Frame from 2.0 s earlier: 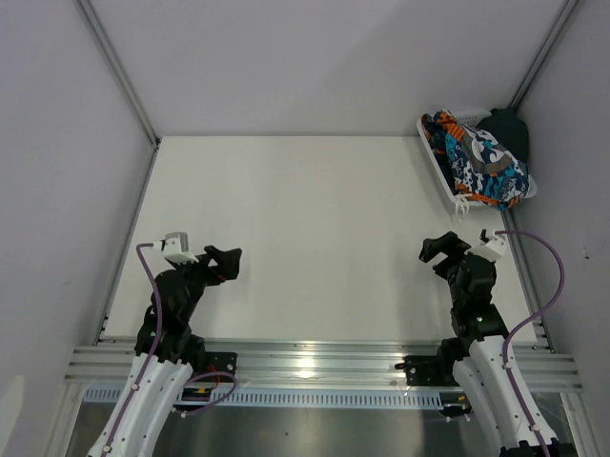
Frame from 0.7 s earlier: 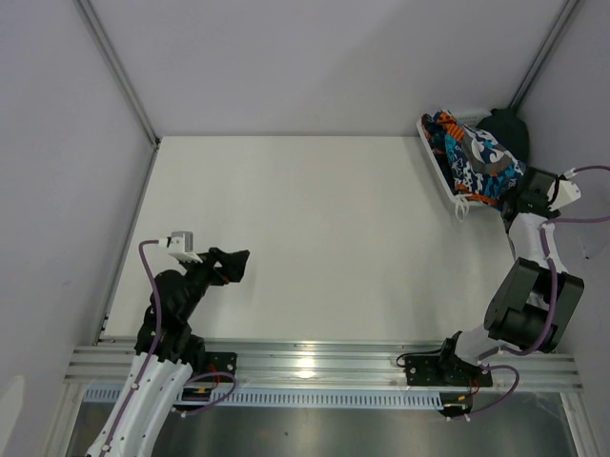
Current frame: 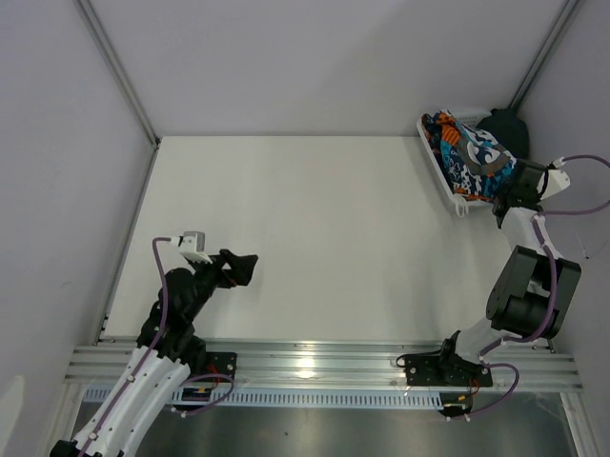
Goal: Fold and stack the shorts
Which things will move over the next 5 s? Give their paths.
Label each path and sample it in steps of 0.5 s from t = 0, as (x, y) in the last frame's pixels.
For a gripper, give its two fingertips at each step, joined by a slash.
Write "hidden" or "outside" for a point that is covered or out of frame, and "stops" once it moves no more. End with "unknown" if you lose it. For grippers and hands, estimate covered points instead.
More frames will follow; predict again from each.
colorful patterned shorts: (472, 159) (463, 157) (410, 173) (353, 209) (332, 263) (320, 270) (312, 283) (312, 288) (312, 293) (310, 293) (299, 283)
robot's left gripper: (229, 255)/(255, 255) (227, 255)/(254, 254) (227, 255)/(253, 254) (231, 243)/(255, 245) (232, 223)/(251, 235) (256, 219)/(275, 229) (262, 213)/(276, 236) (278, 226)/(286, 251) (290, 233)/(291, 252) (295, 244)/(295, 244) (283, 206)/(283, 206)
robot's right gripper: (507, 197)/(508, 198) (494, 158)/(494, 158) (443, 72)/(443, 72) (419, 98)/(419, 98) (370, 172)/(370, 172) (311, 208)/(311, 208) (302, 250)/(302, 250) (303, 253)/(303, 253) (297, 253)/(297, 253) (295, 246)/(303, 231) (326, 267)/(343, 248)

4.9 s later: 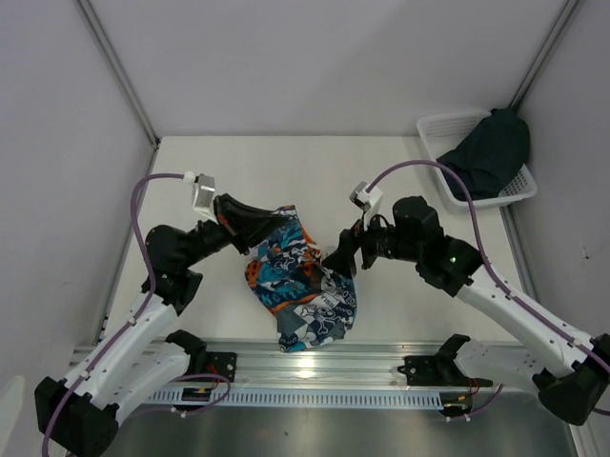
colorful patterned shorts: (300, 284) (295, 281) (292, 279) (292, 273) (254, 233) (264, 271) (304, 286) (317, 236) (314, 224) stops
robot's left gripper: (287, 215)/(287, 215) (283, 206)/(283, 206) (279, 200)/(279, 200) (268, 186)/(268, 186) (205, 141)/(205, 141) (93, 222)/(93, 222) (262, 177)/(262, 177) (262, 153)/(262, 153) (237, 171)/(237, 171) (222, 180)/(222, 180) (222, 186)/(222, 186)
robot's right gripper: (322, 262)/(339, 241) (319, 279)/(337, 258) (316, 278)/(334, 258) (330, 254)/(330, 254) (298, 253)/(298, 253) (297, 299)/(297, 299) (356, 219)/(356, 219) (329, 145)/(346, 147) (291, 200)/(313, 193) (245, 276)/(257, 267) (237, 309)/(253, 297)

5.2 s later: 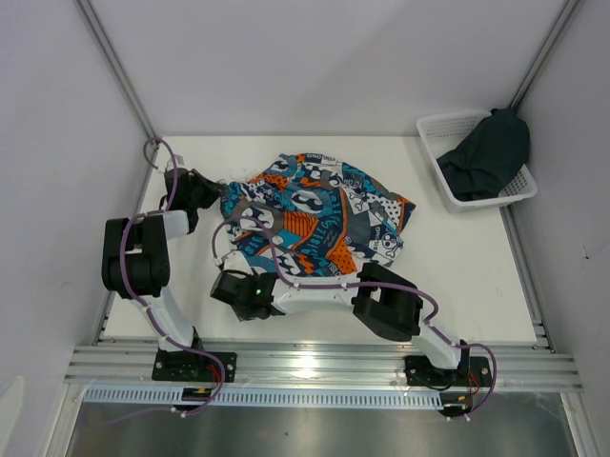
colorful patterned shorts: (313, 226) (312, 228) (313, 233) (312, 249) (312, 250) (309, 252) (301, 255) (298, 248) (304, 235) (319, 227) (318, 224)
robot's left gripper: (223, 187)/(223, 187) (223, 190)/(223, 190) (217, 202)/(225, 194) (208, 219)/(222, 204) (207, 229)/(218, 216) (216, 222)/(216, 222) (202, 221)/(202, 221) (198, 193)/(198, 193) (219, 176)/(219, 176) (228, 165)/(228, 165) (226, 163)/(226, 163)
robot's right gripper: (244, 307)/(257, 299) (251, 315)/(251, 315) (258, 332)/(258, 332) (259, 349)/(259, 349) (262, 340)/(262, 340) (258, 347)/(258, 347) (238, 358)/(238, 358) (284, 271)/(284, 271) (340, 218)/(340, 218) (375, 196)/(375, 196) (373, 190)/(373, 190)

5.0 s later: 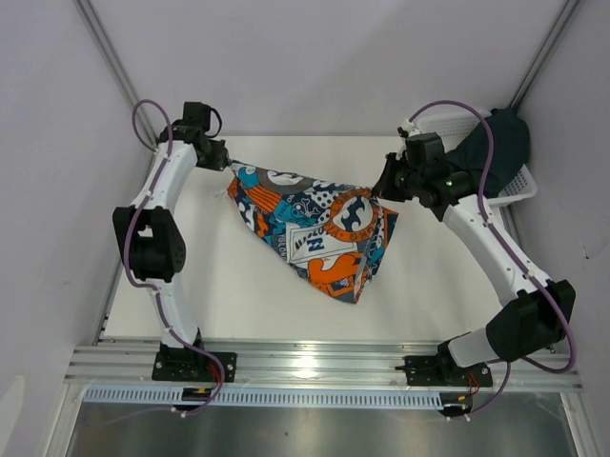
robot's left gripper: (227, 163)/(227, 163) (216, 170)/(216, 170) (220, 168)/(220, 168) (223, 162)/(223, 162) (229, 156)/(229, 156) (229, 157)/(229, 157) (229, 157)/(229, 157) (229, 157)/(229, 157) (227, 156)/(227, 156) (229, 149)/(229, 149) (238, 143)/(238, 143)
robot's right gripper: (374, 190)/(374, 190) (374, 190)/(374, 190) (381, 182)/(381, 182) (392, 173)/(392, 173) (363, 179)/(371, 182) (356, 191)/(363, 194) (353, 202)/(360, 205) (354, 206)/(354, 206) (361, 207)/(361, 207) (374, 201)/(374, 201) (392, 196)/(392, 196)

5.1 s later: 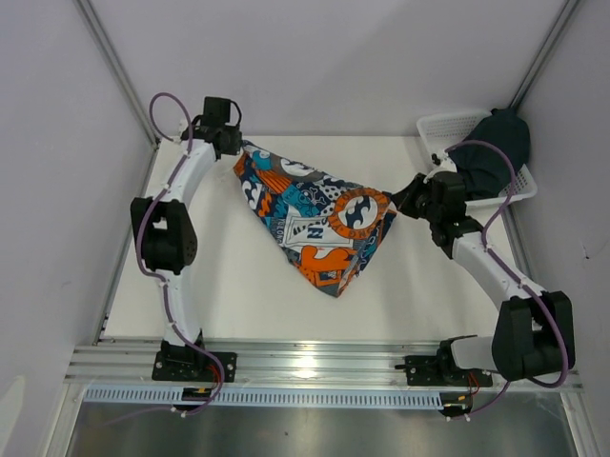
colorful patterned shorts: (318, 214) (320, 208) (322, 205) (322, 205) (322, 207) (326, 216) (334, 226) (334, 226) (335, 227) (334, 227) (328, 228)
robot's left gripper: (239, 142)/(239, 142) (255, 141)/(255, 139) (253, 146)/(257, 119) (203, 133)/(216, 106) (224, 162)/(240, 142) (226, 189)/(243, 171) (244, 212)/(263, 197) (243, 211)/(261, 195) (246, 210)/(261, 194) (255, 203)/(255, 202) (243, 212)/(243, 212)
robot's right gripper: (394, 197)/(394, 197) (400, 191)/(400, 191) (398, 193)/(405, 198) (359, 182)/(374, 188) (307, 206)/(310, 207) (312, 247)/(315, 248) (326, 258)/(330, 259) (327, 258)/(330, 259) (327, 258)/(330, 259) (328, 258)/(331, 259) (326, 257)/(337, 260)

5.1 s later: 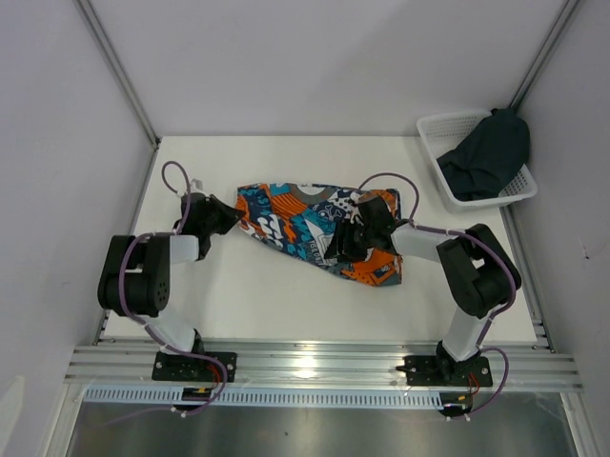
colorful patterned shorts: (327, 228) (320, 237) stops
robot's left gripper: (242, 212)/(242, 212) (235, 224)/(235, 224) (230, 235)/(230, 235) (226, 240)/(226, 240) (216, 253)/(237, 236) (216, 249)/(237, 233) (213, 255)/(232, 237) (221, 243)/(238, 226) (230, 235)/(238, 228) (236, 233)/(236, 232) (242, 215)/(243, 215)
robot's right gripper: (325, 256)/(337, 258) (298, 204)/(306, 207) (295, 211)/(299, 214) (308, 196)/(312, 199) (309, 180)/(317, 184) (298, 215)/(298, 215) (295, 236)/(295, 236) (297, 240)/(297, 240) stops

